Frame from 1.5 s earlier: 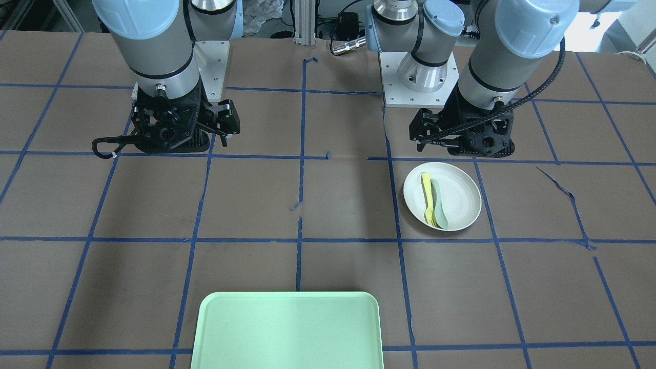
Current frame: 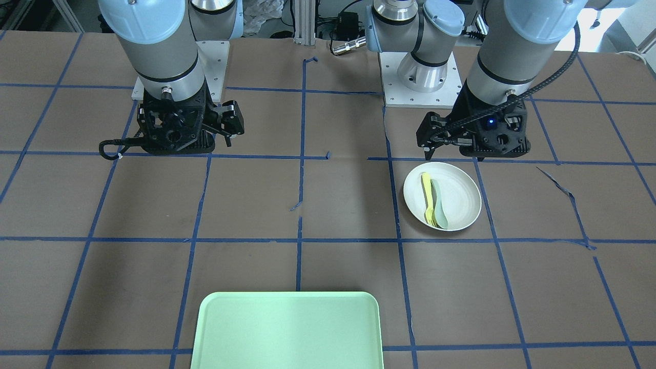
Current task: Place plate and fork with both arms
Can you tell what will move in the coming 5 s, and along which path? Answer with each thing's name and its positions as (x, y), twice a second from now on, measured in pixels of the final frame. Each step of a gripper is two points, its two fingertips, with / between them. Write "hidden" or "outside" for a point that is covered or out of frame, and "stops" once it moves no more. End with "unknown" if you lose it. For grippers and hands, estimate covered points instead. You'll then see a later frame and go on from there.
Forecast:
white round plate: (443, 197) (443, 197) (443, 197) (443, 197) (443, 197) (443, 197) (443, 197) (443, 197) (446, 200) (449, 204) (454, 203)
robot's left gripper: (476, 158)/(429, 158) (497, 161)/(451, 163) (528, 164)/(487, 164) (527, 169)/(492, 167) (511, 184)/(481, 181) (499, 190)/(471, 186) (489, 191)/(467, 188) (483, 192)/(464, 189) (474, 193)/(472, 193) (486, 199)/(484, 199) (492, 199)/(490, 198)

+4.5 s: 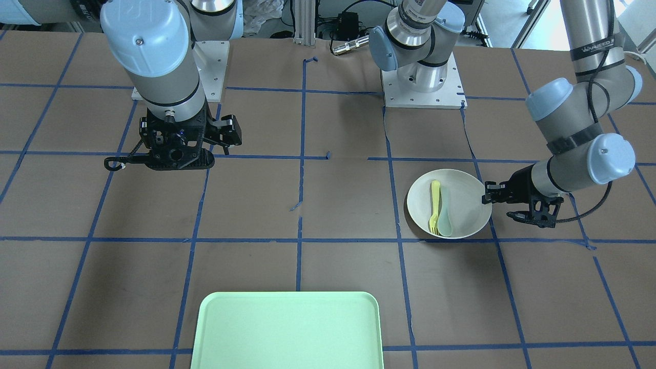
white round plate: (449, 204) (455, 203) (417, 238) (374, 277) (344, 310) (330, 335) (318, 342) (307, 343) (296, 345) stops
yellow plastic fork: (435, 207) (438, 207) (400, 243) (356, 283) (326, 317) (311, 344) (300, 350) (290, 351) (280, 352) stops
pale green spoon: (444, 213) (449, 212) (411, 249) (369, 289) (339, 323) (325, 349) (314, 355) (303, 356) (293, 357) stops
robot's left gripper: (487, 199)/(485, 199) (492, 199)/(490, 199) (466, 215)/(464, 215) (411, 251)/(409, 251) (385, 294)/(383, 295) (368, 320)/(366, 320) (356, 332)/(354, 333) (345, 332)/(343, 332) (340, 329)/(338, 330) (372, 319)/(340, 325) (435, 284)/(394, 289)
robot's right gripper: (225, 152)/(176, 153) (225, 151)/(176, 153) (225, 151)/(176, 152) (225, 150)/(177, 151) (227, 149)/(179, 151) (227, 149)/(179, 151) (228, 149)/(180, 151) (229, 150)/(181, 152) (227, 151)/(179, 153) (229, 158)/(180, 160) (243, 195)/(195, 199)

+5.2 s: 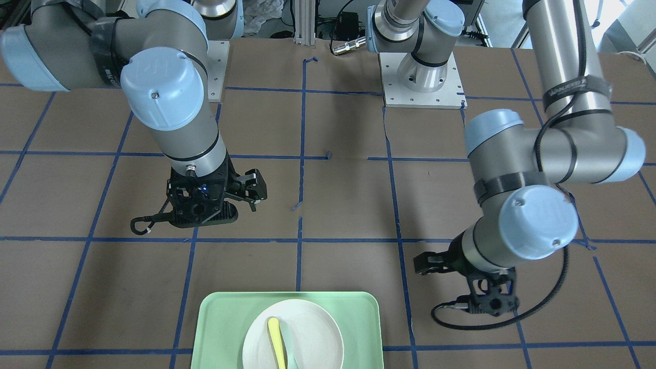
robot's left gripper: (464, 269)/(422, 272) (522, 228)/(475, 230) (519, 212)/(473, 214) (516, 215)/(470, 217) (515, 212)/(470, 215) (516, 212)/(471, 215) (513, 213)/(468, 216) (521, 220)/(477, 223) (531, 220)/(487, 222) stops
robot's right gripper: (251, 207)/(203, 212) (266, 239)/(221, 248) (268, 285)/(233, 295) (271, 325)/(244, 334) (275, 341)/(247, 351) (274, 351)/(254, 358) (281, 350)/(261, 358) (281, 353)/(265, 360) (283, 351)/(266, 358) (288, 346)/(268, 355) (287, 346)/(274, 352)

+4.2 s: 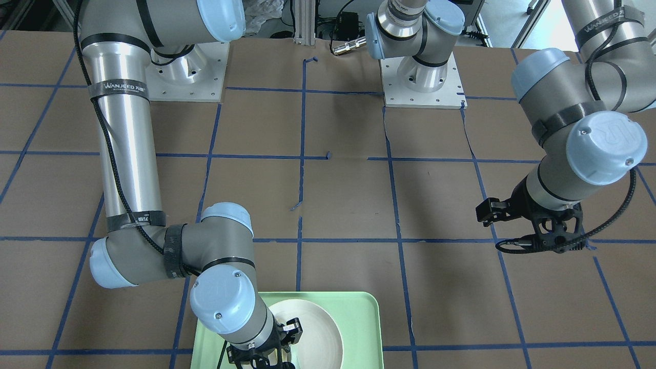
yellow plastic fork: (278, 353) (279, 353) (280, 354) (281, 355) hidden hidden (219, 355) (221, 352) stops
robot's left gripper: (531, 220)/(487, 221) (532, 219)/(487, 221) (532, 219)/(488, 221) (533, 219)/(488, 221) (534, 218)/(490, 220) (535, 217)/(490, 219) (534, 215)/(489, 217) (535, 214)/(490, 216) (534, 213)/(489, 216) (533, 212)/(488, 214) (533, 205)/(486, 207)
robot's right gripper: (286, 348)/(266, 356) (290, 345)/(270, 354) (286, 346)/(274, 352) (280, 347)/(276, 349) (277, 341)/(273, 343) (244, 345)/(239, 346) (222, 345)/(218, 346) (237, 342)/(232, 343) (235, 339)/(225, 340) (237, 331)/(206, 335) (206, 269)/(158, 272)

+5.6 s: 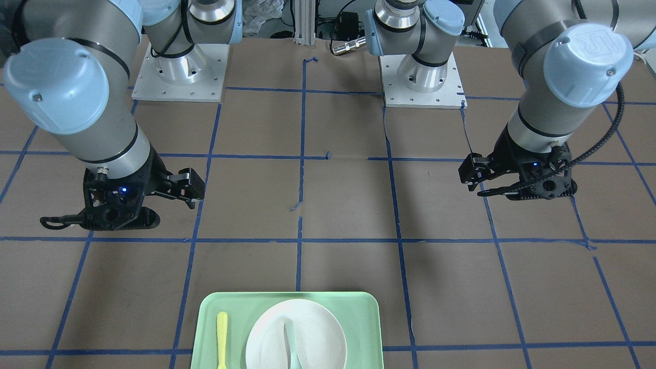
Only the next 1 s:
robot's left gripper: (512, 173)/(465, 178) (505, 163)/(459, 169) (502, 162)/(456, 168)
robot's right gripper: (193, 191)/(140, 193) (207, 168)/(155, 171) (209, 163)/(156, 167)

